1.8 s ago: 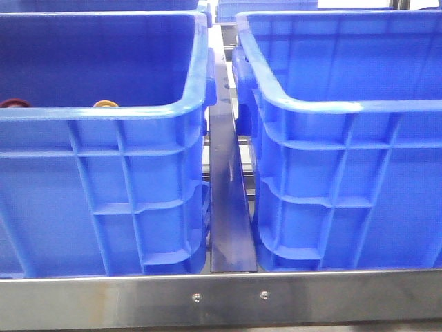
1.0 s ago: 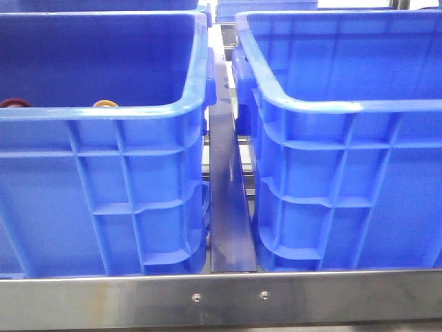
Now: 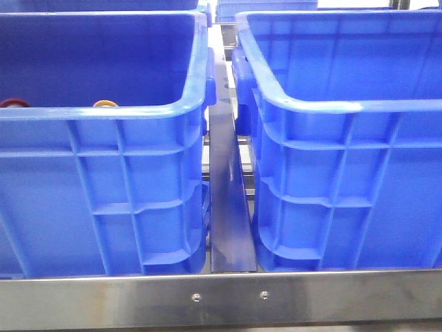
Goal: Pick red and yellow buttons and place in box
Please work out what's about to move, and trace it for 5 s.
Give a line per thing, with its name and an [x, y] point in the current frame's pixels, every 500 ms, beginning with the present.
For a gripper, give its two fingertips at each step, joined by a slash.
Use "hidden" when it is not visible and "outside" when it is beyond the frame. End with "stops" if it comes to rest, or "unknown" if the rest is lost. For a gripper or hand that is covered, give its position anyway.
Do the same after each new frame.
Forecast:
red push button: [14, 114] [14, 114] [14, 114] [14, 114] [14, 114] hidden hidden [86, 15] [190, 9] [211, 8] [212, 8]
left gripper: outside outside outside [0, 116]/[31, 112] [3, 135]/[38, 131] [10, 126]/[34, 123] [15, 69]/[43, 67] [70, 16]/[103, 16] [176, 8]/[210, 7] [197, 7]/[232, 6] [198, 7]/[233, 6]

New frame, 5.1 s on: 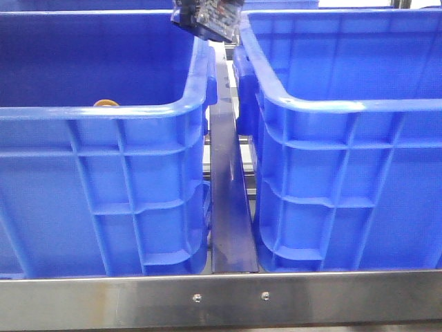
red push button: [212, 8] [212, 8] [212, 8] [212, 8] [212, 8] [219, 7] [238, 5] [256, 2] [326, 14] [373, 51] [359, 90]
left gripper: [198, 7]/[233, 6] [198, 7]/[233, 6] [198, 7]/[233, 6] [198, 7]/[233, 6] [198, 7]/[233, 6] [196, 6]/[236, 5] [194, 4]/[242, 3] [191, 1]/[248, 2] stops
right gripper: outside outside outside outside outside outside outside outside outside [355, 25]/[372, 29] [339, 65]/[357, 70]

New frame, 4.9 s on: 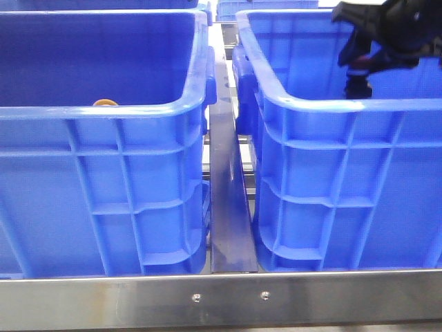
red push button: [358, 88] [359, 97] [360, 101] stops
yellow push button: [104, 116] [104, 116] [104, 116] [104, 116] [104, 116] [104, 116] [104, 116] [104, 116] [104, 90] [114, 56] [170, 8]
left gripper: [191, 1]/[249, 1] outside outside outside [183, 11]/[244, 8] [30, 35]/[93, 24] [35, 97]/[95, 91] [61, 140]/[116, 134] [75, 109]/[114, 106] [96, 72]/[123, 70] [154, 20]/[183, 17]
right gripper: [340, 64]/[355, 68] [333, 73]/[366, 81] [339, 56]/[383, 69] outside outside outside outside outside outside outside outside

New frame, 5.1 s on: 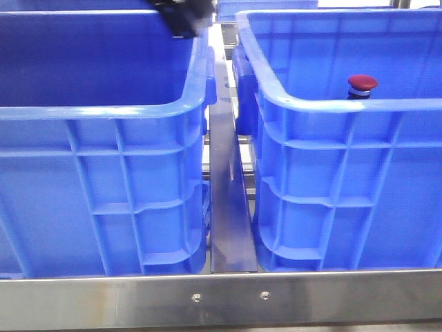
yellow push button: [193, 8] [223, 14] [222, 15] [222, 15] [223, 12] [252, 10] [317, 28] [401, 58] [428, 91] [421, 100] [425, 102]
left gripper: [175, 19]/[205, 17] [206, 26]/[234, 24] [205, 27]/[233, 25] [205, 28]/[233, 26] [205, 25]/[233, 23] [194, 26]/[243, 21] [189, 27]/[247, 21] stops
right gripper: outside outside outside [249, 0]/[264, 1] [240, 0]/[252, 0] [266, 0]/[276, 0] [324, 11]/[336, 12] [399, 29]/[412, 33] [412, 66]/[438, 69] [404, 81]/[434, 83] [395, 86]/[441, 90]

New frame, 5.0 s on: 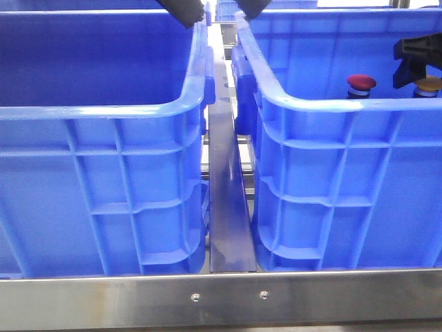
left gripper: [191, 28]/[250, 20] [198, 18]/[255, 9] [182, 11]/[239, 2] [97, 3]/[153, 0] outside outside outside outside outside outside outside

